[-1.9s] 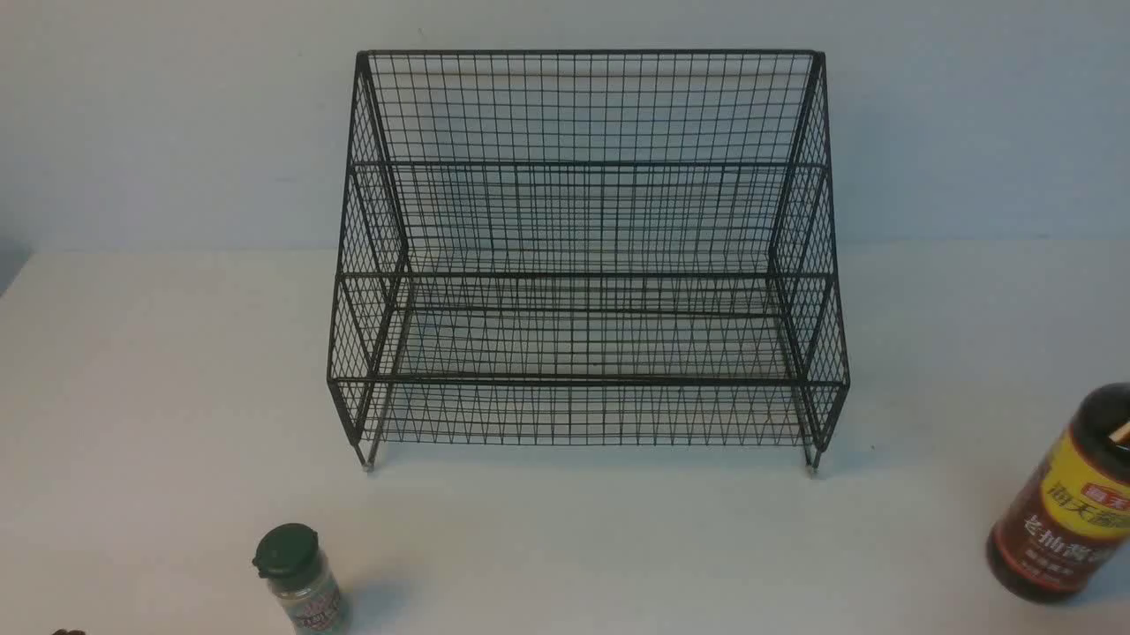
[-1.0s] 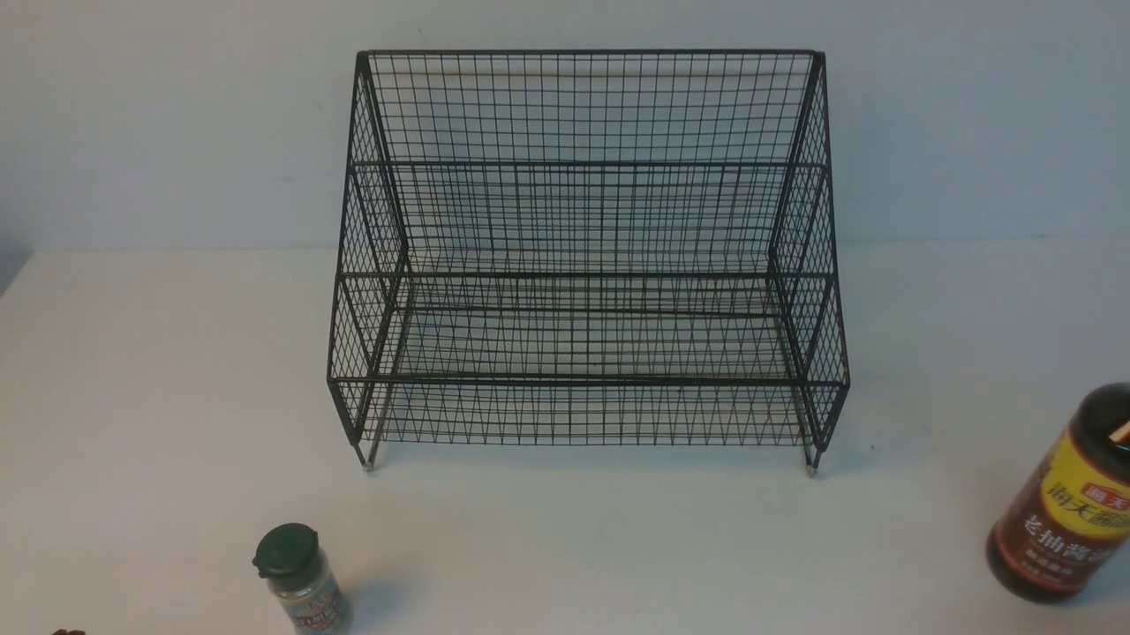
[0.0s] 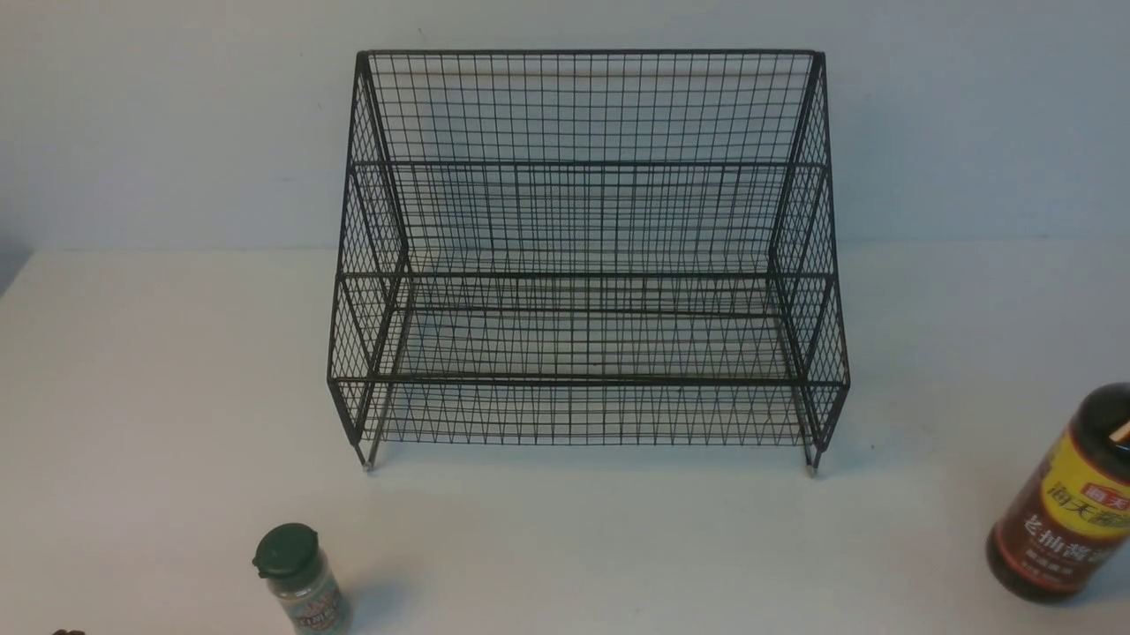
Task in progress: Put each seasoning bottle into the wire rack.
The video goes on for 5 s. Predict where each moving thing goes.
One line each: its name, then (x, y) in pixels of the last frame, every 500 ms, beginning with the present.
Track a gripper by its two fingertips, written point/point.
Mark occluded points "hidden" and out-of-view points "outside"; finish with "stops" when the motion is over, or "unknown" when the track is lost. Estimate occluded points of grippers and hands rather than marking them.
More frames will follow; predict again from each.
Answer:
dark soy sauce bottle: (1079, 480) (1079, 480) (1079, 480) (1081, 481) (1092, 489) (1103, 496) (1110, 356) (971, 166) (828, 106) (767, 135) (742, 182)
robot's right gripper: outside outside (1112, 439)/outside outside outside (1124, 362)/outside outside outside outside outside (687, 32)/(719, 19)

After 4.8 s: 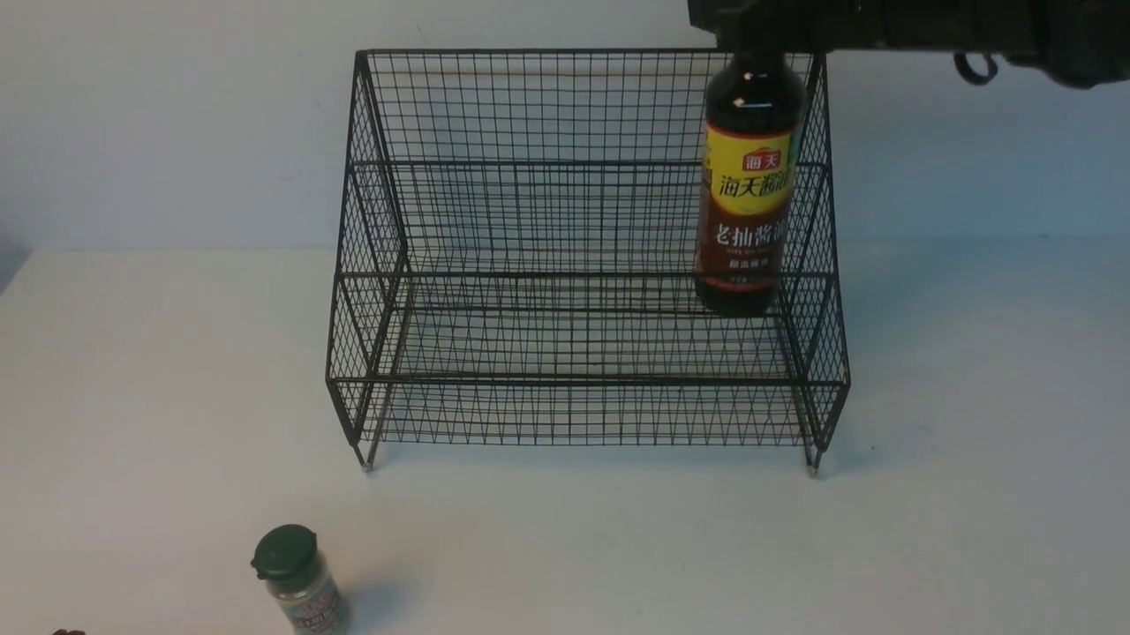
dark soy sauce bottle: (749, 173) (731, 196) (713, 220) (714, 230) stops
robot's left gripper: outside outside outside outside outside outside outside outside outside outside (103, 625)/(103, 625)
robot's right gripper: outside (676, 42)/(726, 18) outside outside outside outside outside outside outside stops

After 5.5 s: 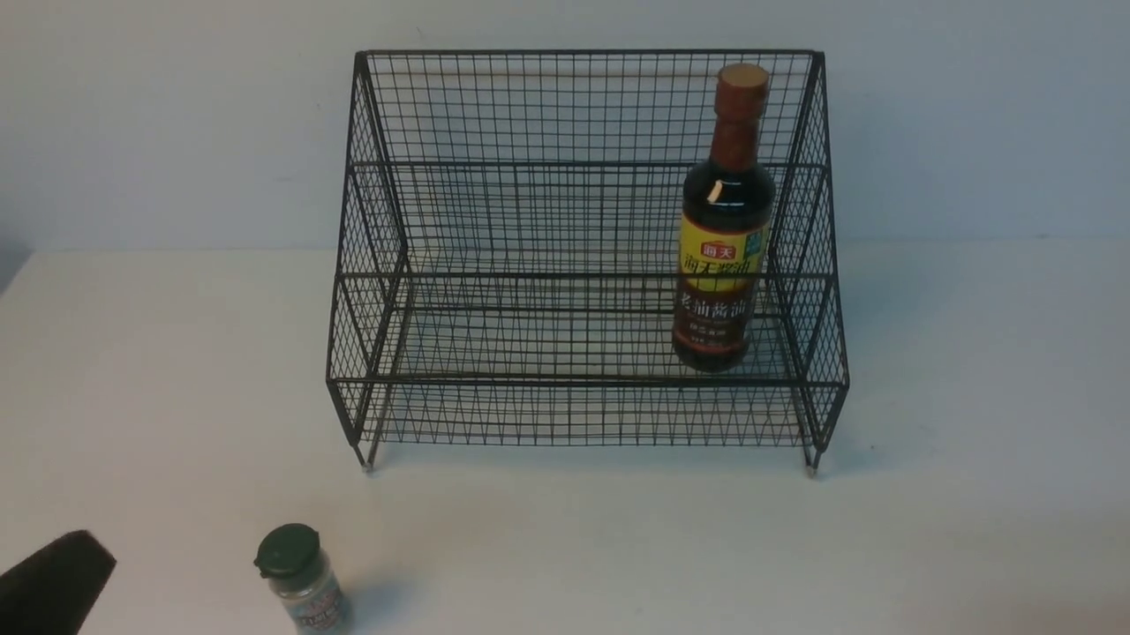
small green-capped spice jar: (302, 582) (302, 582) (293, 546) (271, 456) (248, 366) (357, 266) (448, 213) (466, 235) (481, 258) (484, 288) (486, 310)
robot's left gripper: (85, 549)/(85, 549) (260, 575)/(305, 583) (254, 544)/(345, 560) (282, 544)/(326, 550) (269, 346)/(317, 353) (358, 201)/(404, 213) (451, 153)/(493, 167) (475, 219)/(513, 233) (478, 229)/(522, 244) (463, 203)/(538, 227) (351, 53)/(362, 58)

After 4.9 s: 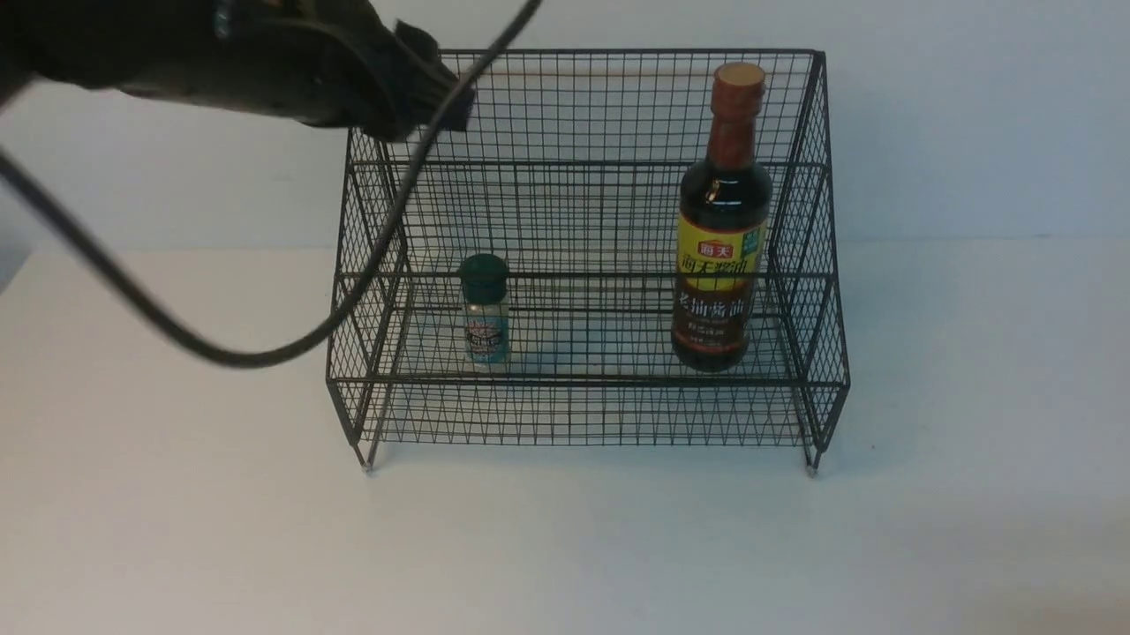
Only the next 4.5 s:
robot's left gripper: (419, 83)/(465, 99) (103, 260)/(104, 260) (208, 497)/(209, 498) (196, 508)/(198, 508) (39, 606)/(40, 606) outside stops

